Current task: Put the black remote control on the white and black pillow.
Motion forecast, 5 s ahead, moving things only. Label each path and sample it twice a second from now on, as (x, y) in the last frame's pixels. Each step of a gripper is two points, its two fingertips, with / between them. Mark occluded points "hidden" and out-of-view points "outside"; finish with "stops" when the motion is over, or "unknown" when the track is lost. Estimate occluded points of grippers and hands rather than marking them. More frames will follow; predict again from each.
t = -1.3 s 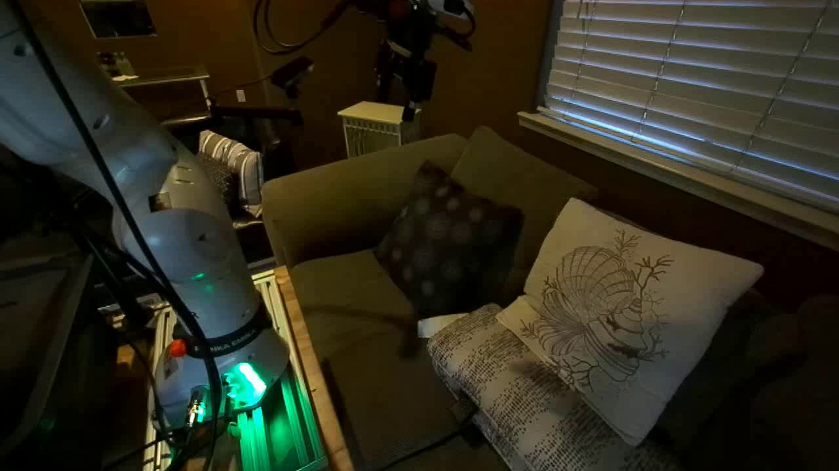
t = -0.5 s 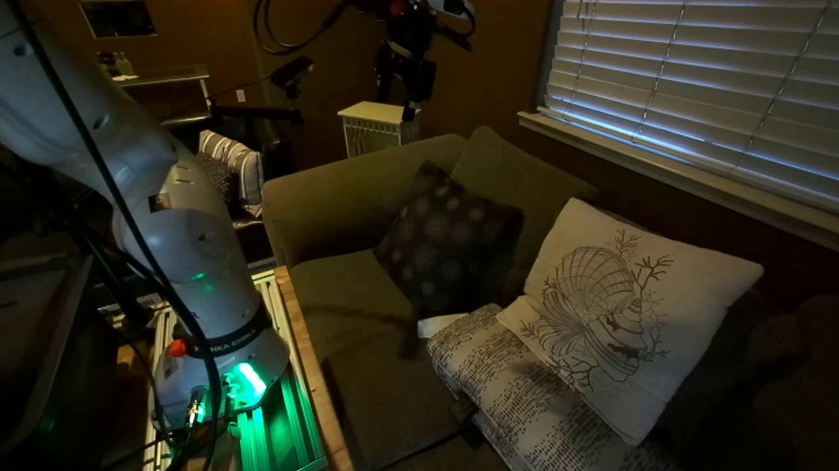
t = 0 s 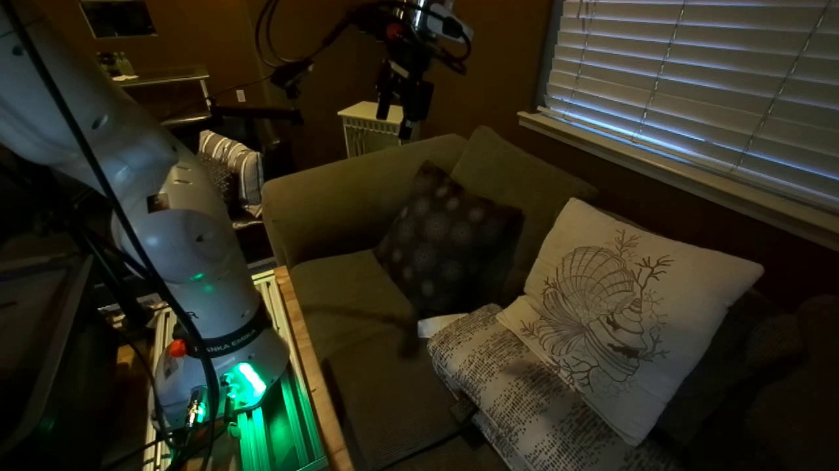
gripper: (405, 139)/(384, 122) (389, 194)/(375, 174) (403, 236)/(388, 211) (420, 256)/(402, 231) (419, 257)/(402, 232) (403, 298)/(392, 267) (399, 337)/(393, 304) (408, 366)/(398, 334) (430, 395)/(416, 362) (433, 397)/(419, 365) (434, 409)/(419, 376)

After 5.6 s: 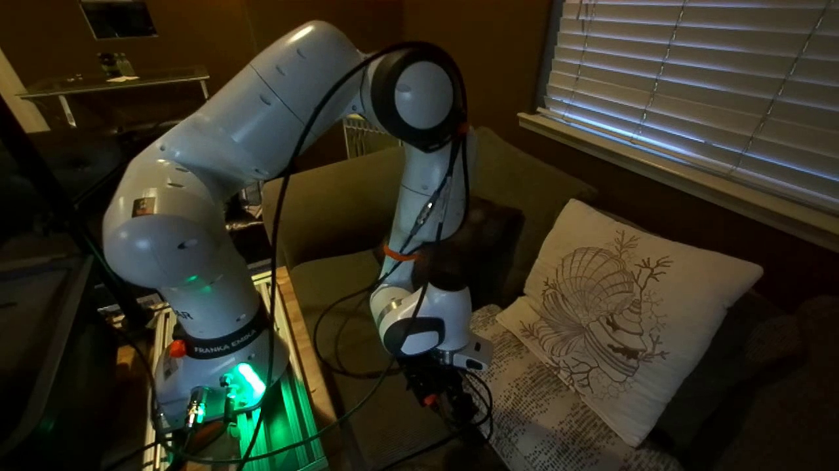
gripper: (459, 421)/(441, 392) (466, 422)/(447, 394) (472, 420)/(450, 394) (477, 415)/(453, 391) (474, 418)/(451, 394) (473, 419)/(454, 398) (472, 420)/(459, 405) (468, 417)/(456, 402) (457, 415)/(451, 397) (447, 414)/(446, 395) (442, 418)/(447, 400)

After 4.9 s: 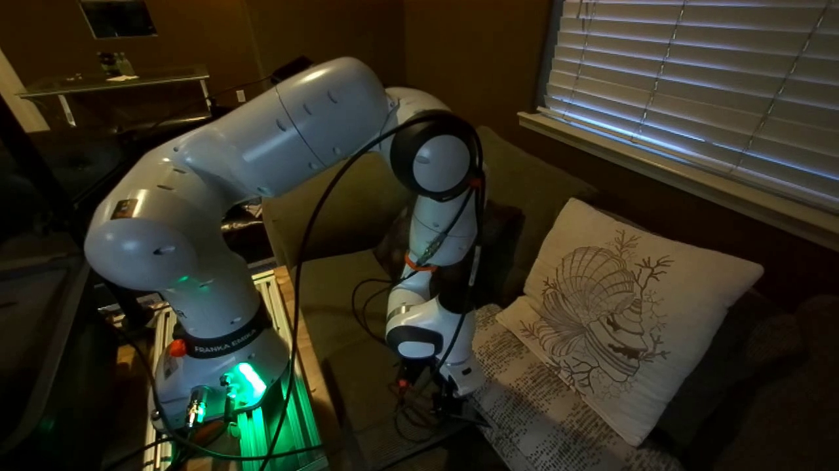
gripper: (443, 417)/(446, 399) (440, 428)/(448, 411) (432, 432)/(441, 415) (418, 434)/(429, 418) (421, 438)/(432, 420) (428, 446)/(441, 414) (440, 446)/(445, 410) (438, 456)/(443, 418) (433, 461)/(439, 423) (434, 464)/(439, 426) (434, 465)/(440, 430)

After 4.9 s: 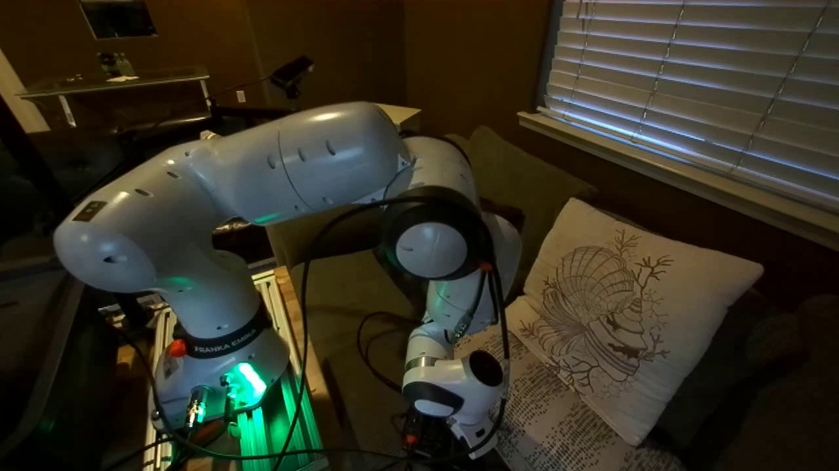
black remote control: hidden hidden hidden hidden (471, 412) (495, 371) (505, 349) stops
gripper: (434, 465)/(440, 429) (436, 459)/(440, 438) (433, 456)/(436, 436) (433, 452)/(436, 433) (467, 426)/(464, 409) (497, 381)/(488, 369) (509, 356)/(497, 346) (507, 358)/(494, 343) (508, 357)/(489, 336) (503, 352)/(484, 331) (502, 352)/(484, 328)

